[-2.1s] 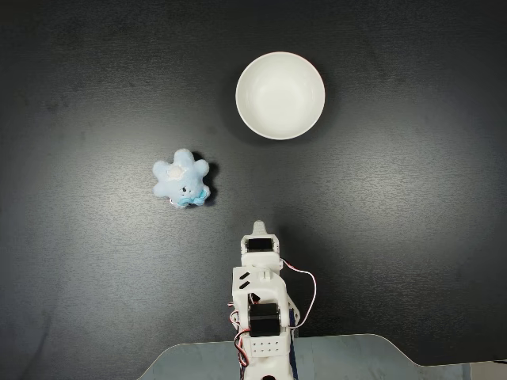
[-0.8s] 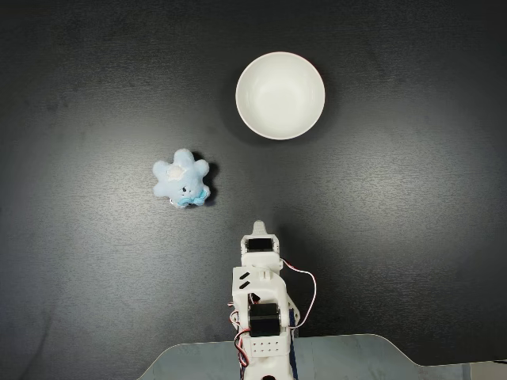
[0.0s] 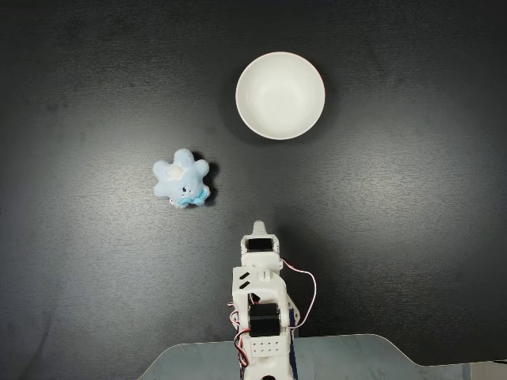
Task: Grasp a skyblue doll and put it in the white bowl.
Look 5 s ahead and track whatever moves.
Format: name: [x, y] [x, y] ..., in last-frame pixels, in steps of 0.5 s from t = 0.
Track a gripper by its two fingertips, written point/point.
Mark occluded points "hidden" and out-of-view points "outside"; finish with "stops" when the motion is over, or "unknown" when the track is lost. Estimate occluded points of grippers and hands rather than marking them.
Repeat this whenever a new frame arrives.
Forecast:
white robot gripper: [259, 222]/[260, 225] [260, 218]/[261, 221] [265, 200]/[265, 203] [265, 180]/[265, 183] [250, 180]/[251, 183] [217, 205]/[223, 209] [187, 202]/[202, 209] [159, 186]/[197, 208] [158, 182]/[198, 201] [131, 155]/[189, 179] [142, 164]/[194, 185]

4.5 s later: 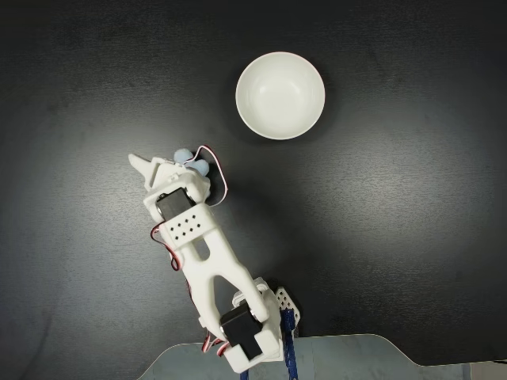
sky-blue plush doll: [182, 179] [182, 179] [182, 179] [182, 179] [179, 176] [180, 171] [184, 147] [237, 107] [304, 101] [288, 80] [288, 84]
white robot gripper: [131, 155]/[189, 179] [142, 164]/[194, 185] [151, 170]/[198, 190] [153, 169]/[198, 190] [154, 163]/[192, 182] [173, 167]/[187, 175] [177, 142]/[187, 151] [234, 96]/[237, 107] [309, 88]/[308, 99] [290, 66]/[289, 78] [298, 60]/[295, 80]

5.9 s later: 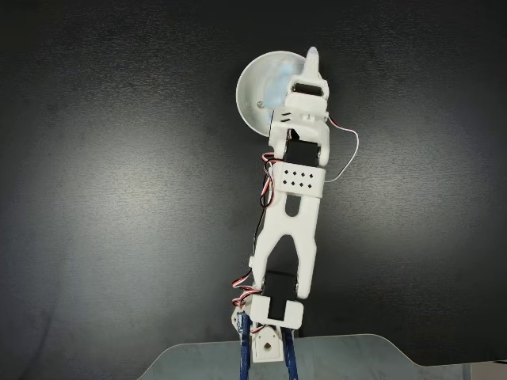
sky-blue plush doll: [288, 91] [279, 97] [270, 104] stops
white robot gripper: [313, 48]/[304, 83] [302, 72]/[297, 96] [292, 97]/[289, 108] [257, 196]/[258, 204] [261, 203]/[261, 208] [263, 210]/[263, 213] [262, 218]/[262, 221] stops

